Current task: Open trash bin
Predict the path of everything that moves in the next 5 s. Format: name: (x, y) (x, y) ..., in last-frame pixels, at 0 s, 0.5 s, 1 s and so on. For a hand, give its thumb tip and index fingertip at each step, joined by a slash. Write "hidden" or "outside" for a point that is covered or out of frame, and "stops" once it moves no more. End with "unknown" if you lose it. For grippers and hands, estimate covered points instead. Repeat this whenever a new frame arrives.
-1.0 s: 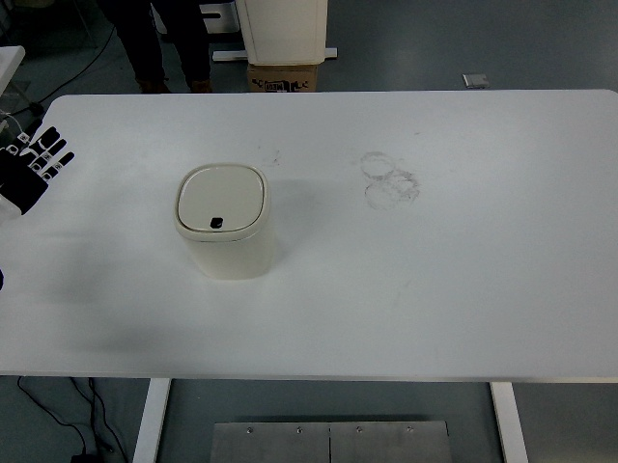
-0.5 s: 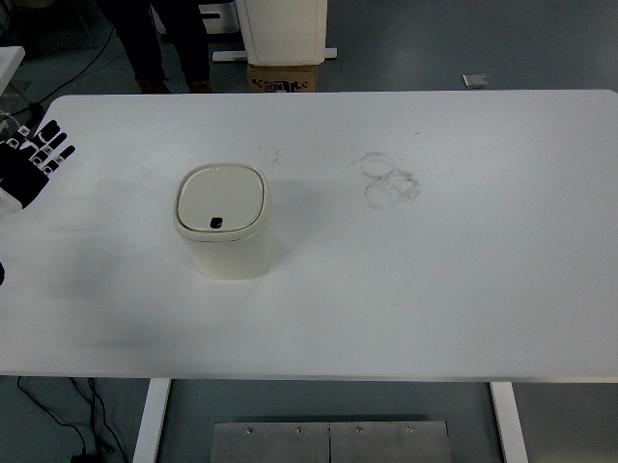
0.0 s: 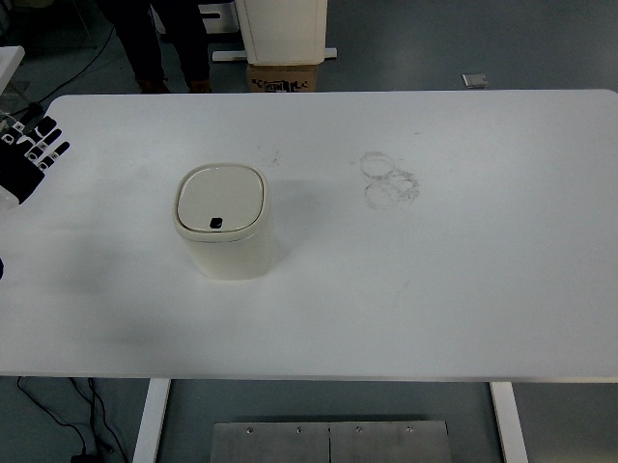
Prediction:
black and white robot hand: (51, 119)/(69, 144) (53, 115)/(69, 139) (81, 108)/(87, 127) (121, 113)/(121, 109) (153, 133)/(153, 122) (177, 179)/(181, 157) (181, 228)/(195, 194) (177, 237)/(193, 196) (179, 250)/(194, 205) (188, 258)/(204, 214) (191, 248)/(205, 205)

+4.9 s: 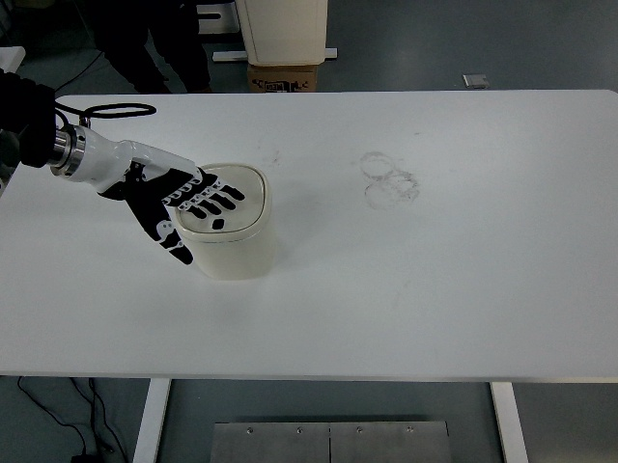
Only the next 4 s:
cream trash bin lid: (222, 199) (220, 168) (219, 145) stops
black and white robot hand: (190, 261)/(206, 216) (192, 198)/(204, 163) (169, 132)/(178, 109) (87, 55)/(95, 45) outside outside outside (19, 113)/(43, 137) (16, 117)/(41, 140)

